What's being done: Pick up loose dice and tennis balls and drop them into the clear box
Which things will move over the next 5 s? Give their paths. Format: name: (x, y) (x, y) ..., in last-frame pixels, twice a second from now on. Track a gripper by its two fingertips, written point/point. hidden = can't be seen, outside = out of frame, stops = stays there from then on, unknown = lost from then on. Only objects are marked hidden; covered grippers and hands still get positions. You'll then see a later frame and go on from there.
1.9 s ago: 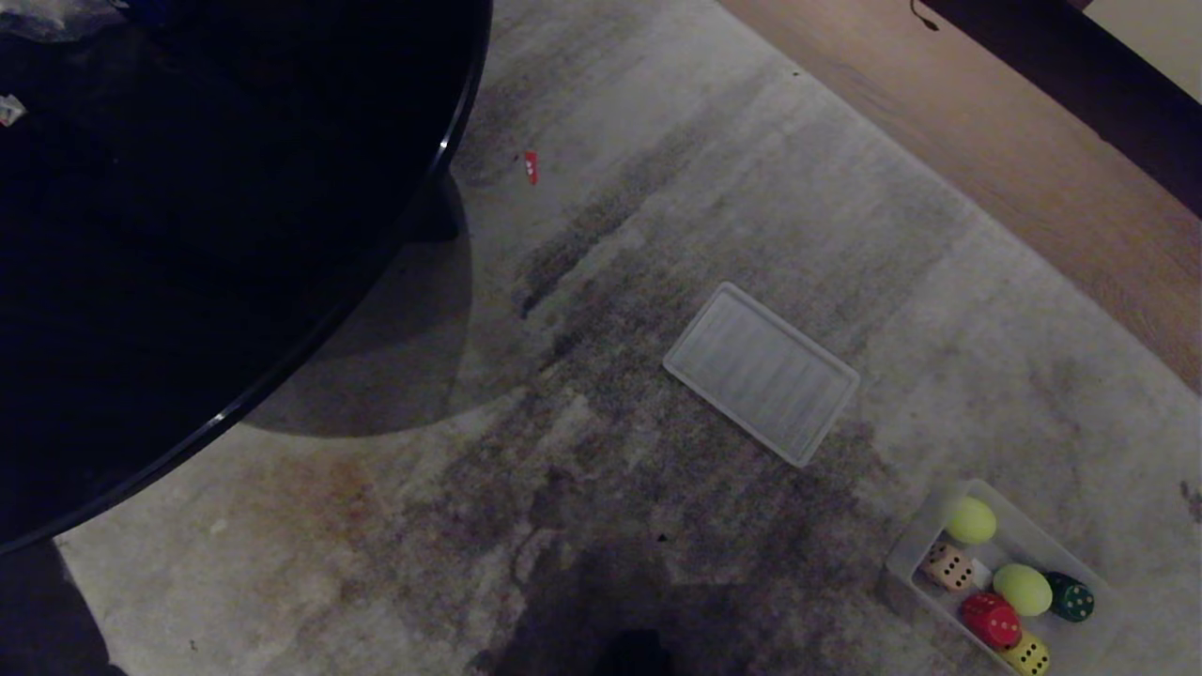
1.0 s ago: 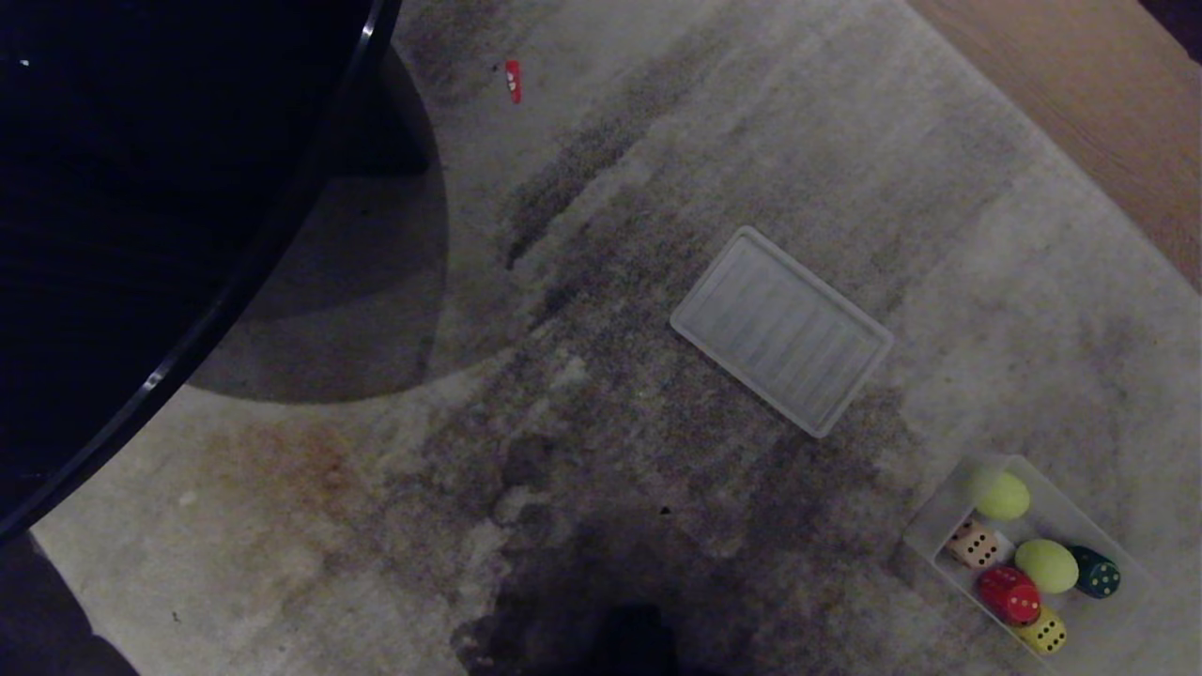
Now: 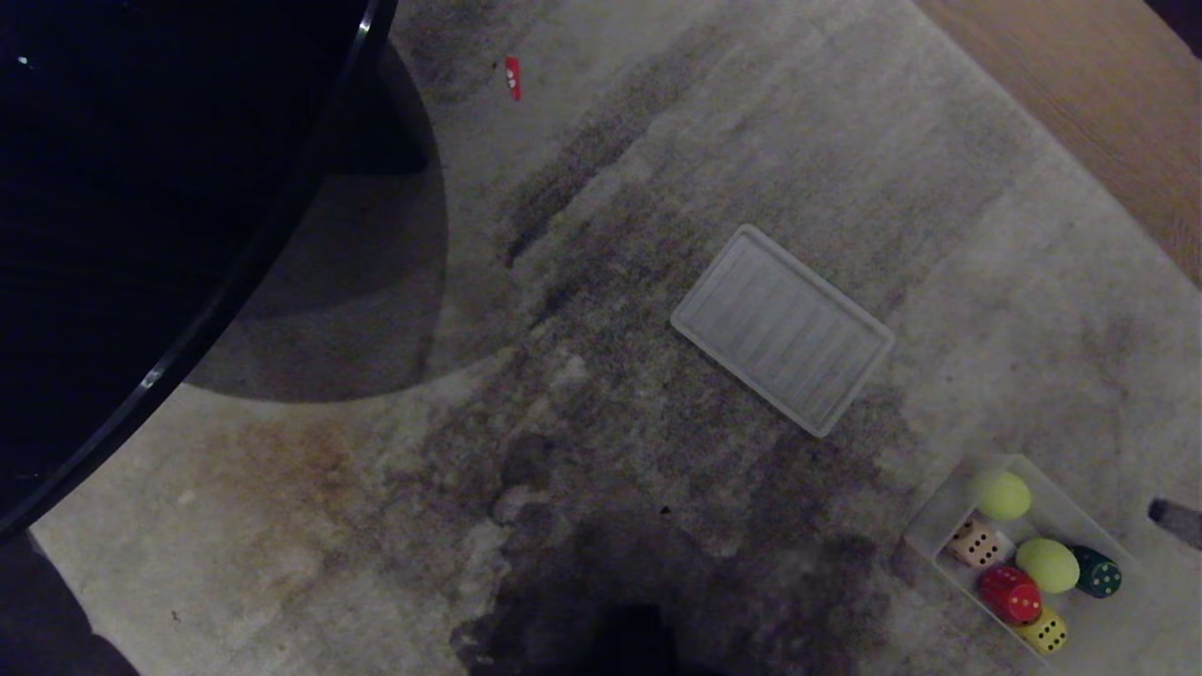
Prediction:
translucent plastic lid: (781, 330) (781, 330) (781, 330) (781, 330) (780, 327) (764, 322) (761, 321) (761, 321) (764, 323) (813, 357) (861, 391)
robot's right gripper: (1164, 521)/(1166, 522) (959, 407)/(961, 408) (889, 416)/(931, 440) (869, 397)/(922, 434) (851, 392)/(906, 430) (850, 375)/(904, 413) (838, 371)/(895, 410) (834, 384)/(885, 416) (848, 394)/(867, 404) (874, 400)/(876, 400) (945, 408)/(947, 409)

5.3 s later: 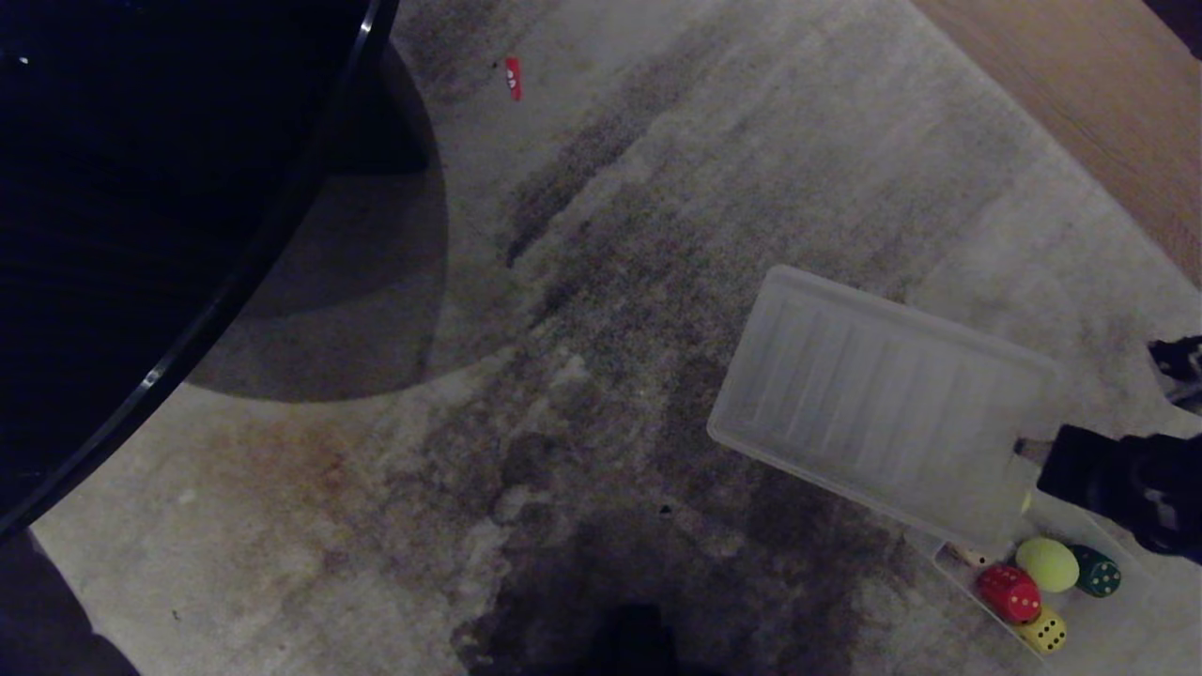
translucent plastic lid: (886, 409) (995, 605) (1028, 663) (1040, 674) stops
robot's right gripper: (1025, 456)/(1027, 457) outside outside outside stops

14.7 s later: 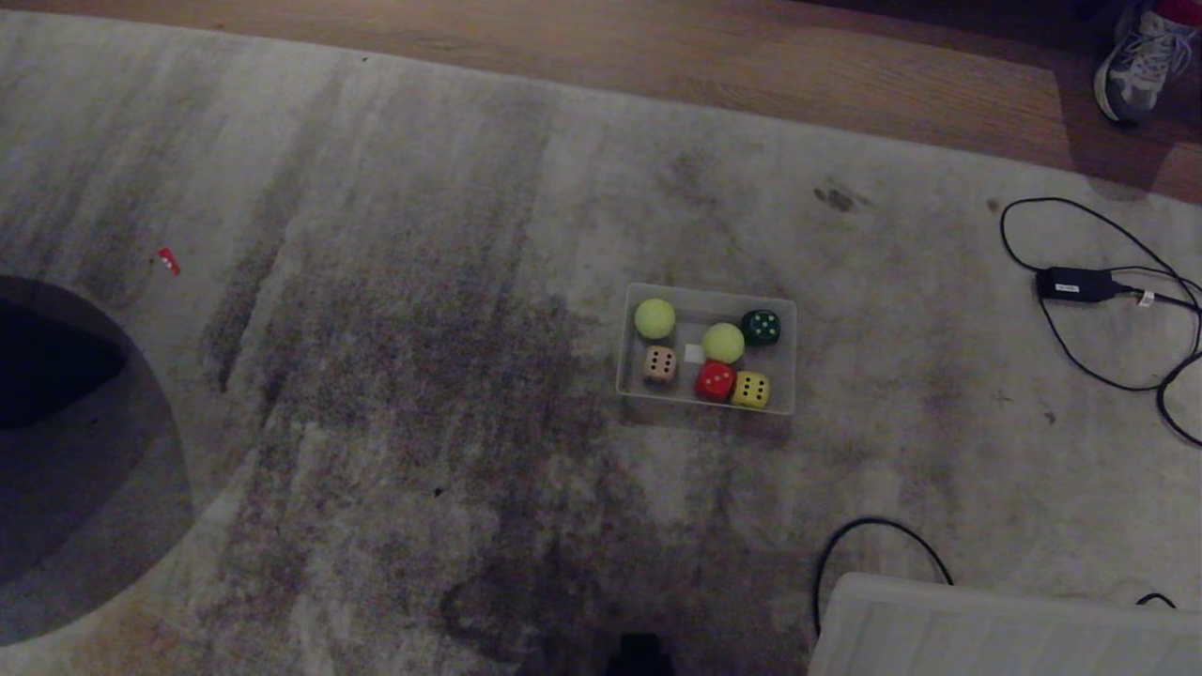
translucent plastic lid: (1042, 674) (1040, 674) (1040, 674) (1039, 674) (1040, 670) (1018, 585) (946, 361) (873, 221) (799, 246) (774, 297) (778, 305)
robot's right gripper: outside outside outside outside outside outside (1142, 443)/(1144, 444) (977, 306)/(978, 307) (909, 316)/(911, 317) (884, 337)/(885, 337) (890, 337)/(891, 337)

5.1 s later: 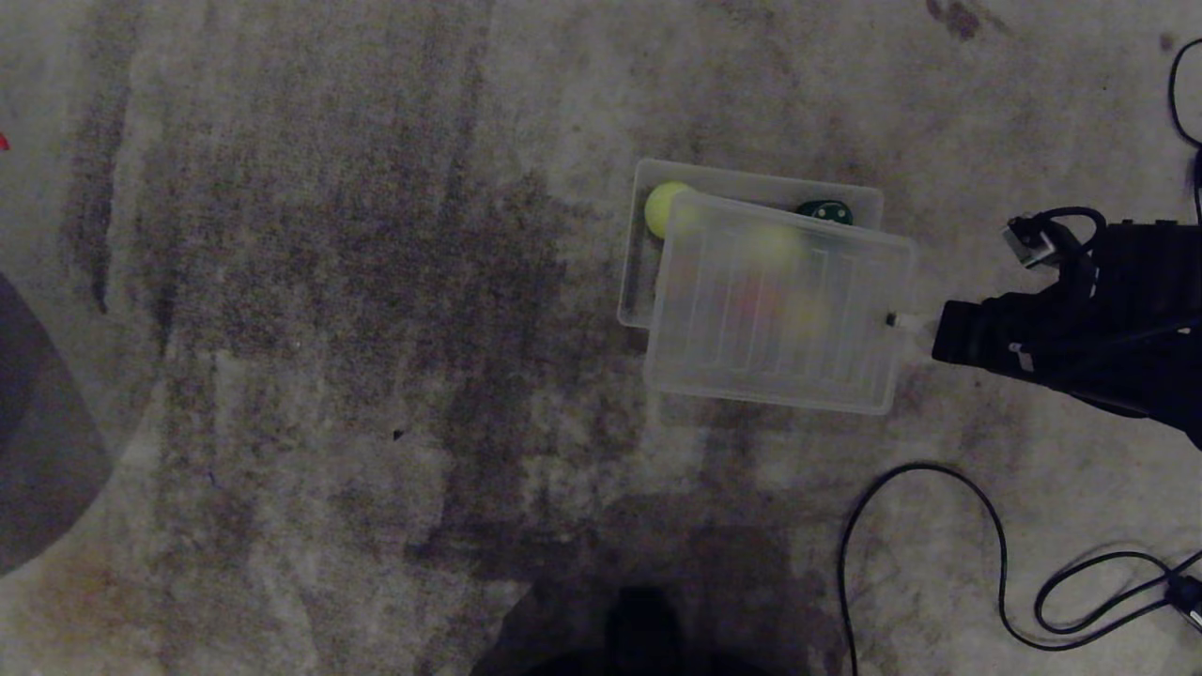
translucent plastic lid: (781, 304) (783, 295) (771, 279) (759, 264) (753, 261) stops
robot's right gripper: (894, 328)/(895, 328) (899, 305)/(901, 305) (900, 280)/(901, 280) (884, 262)/(915, 261) (898, 252)/(944, 268) (924, 343)/(931, 347) (930, 381)/(931, 382) (902, 372)/(903, 373) (881, 355)/(882, 356) (877, 344)/(877, 345) (859, 378)/(860, 378)

